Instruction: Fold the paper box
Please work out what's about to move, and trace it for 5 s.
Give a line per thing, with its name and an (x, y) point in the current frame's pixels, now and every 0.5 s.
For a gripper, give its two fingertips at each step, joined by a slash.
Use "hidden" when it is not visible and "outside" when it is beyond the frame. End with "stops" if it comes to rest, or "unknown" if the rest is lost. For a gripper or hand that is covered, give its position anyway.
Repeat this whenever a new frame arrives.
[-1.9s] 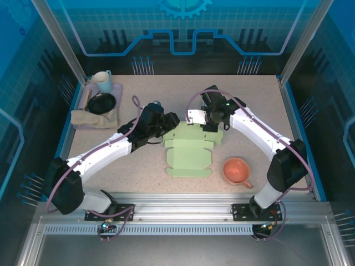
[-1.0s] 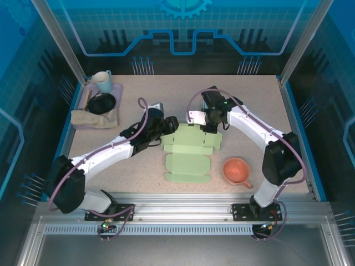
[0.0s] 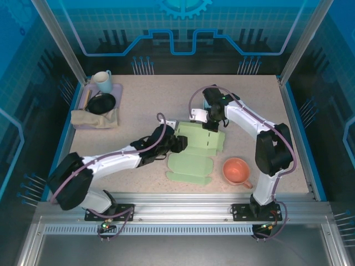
light green paper box: (194, 151) (194, 152) (196, 152) (193, 148) (188, 142) (187, 141) (188, 141) (188, 139) (188, 137) stops
robot's left gripper: (175, 138)/(185, 139) (165, 141)/(177, 141) (177, 147)/(186, 147) (178, 143)/(187, 142) (137, 135)/(147, 133) (142, 138)/(151, 138) (146, 139)/(154, 139) (150, 137)/(158, 137) (143, 133)/(150, 132) (148, 137)/(155, 137) (153, 135)/(160, 135)
robot's right gripper: (205, 126)/(205, 126) (206, 127)/(206, 127) (206, 126)/(206, 126) (205, 124)/(205, 124) (198, 119)/(198, 119) (194, 115)/(194, 115) (194, 117)/(194, 117) (195, 120)/(195, 120) (194, 117)/(194, 117) stops

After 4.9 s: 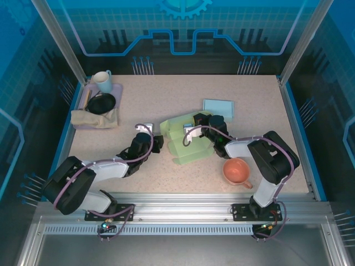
robot's left gripper: (152, 135)/(160, 136) (151, 133)/(159, 133) (141, 134)/(152, 134) (153, 135)/(163, 135) (159, 134)/(168, 135) (164, 134)/(173, 136) (161, 132)/(170, 132) (168, 132)/(176, 133) (168, 128)/(175, 129) (165, 125)/(167, 124) (161, 124)/(163, 124)

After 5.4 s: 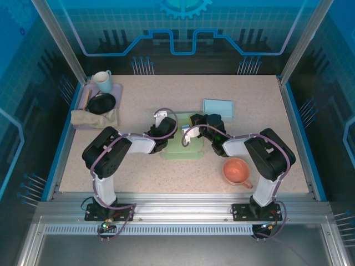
robot's right gripper: (191, 117)/(191, 117) (191, 117)/(191, 117) (193, 119)/(194, 114) (198, 104)/(214, 87) (202, 106)/(218, 106) (185, 116)/(196, 116) (189, 118)/(198, 120) (184, 118)/(191, 120) (190, 129)/(198, 130) (195, 130)/(205, 130) (192, 129)/(200, 129)

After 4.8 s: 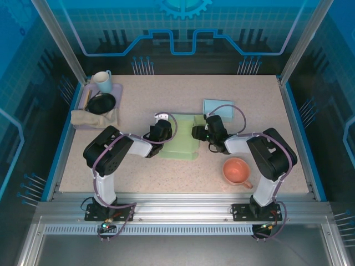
robot's right gripper: (195, 130)/(204, 130) (188, 130)/(195, 130) (182, 132)/(189, 132) (193, 126)/(203, 125) (216, 131)/(228, 130) (211, 125)/(223, 124) (204, 121)/(217, 119) (204, 120)/(219, 118) (206, 123)/(222, 121) (206, 129)/(221, 126) (204, 132)/(220, 129)

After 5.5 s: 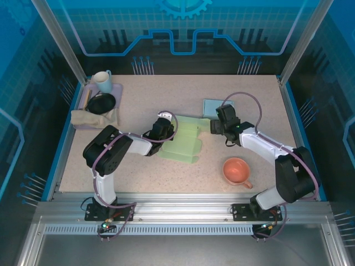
robot's right gripper: (216, 125)/(231, 124) (202, 126)/(217, 124) (200, 129)/(215, 127) (220, 130)/(235, 130) (211, 135)/(224, 133) (204, 134)/(217, 130) (197, 132)/(209, 127) (193, 135)/(203, 130) (202, 127)/(216, 121) (213, 133)/(227, 130) (204, 132)/(217, 128)

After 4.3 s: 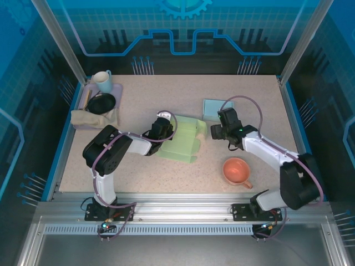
robot's right gripper: (216, 130)/(231, 128) (206, 132)/(220, 129) (201, 133)/(214, 129) (194, 136)/(205, 131) (199, 130)/(212, 125) (207, 131)/(221, 128) (200, 132)/(213, 128) (198, 132)/(206, 129) (193, 131)/(200, 128) (191, 132)/(197, 128) (194, 127)/(200, 124)

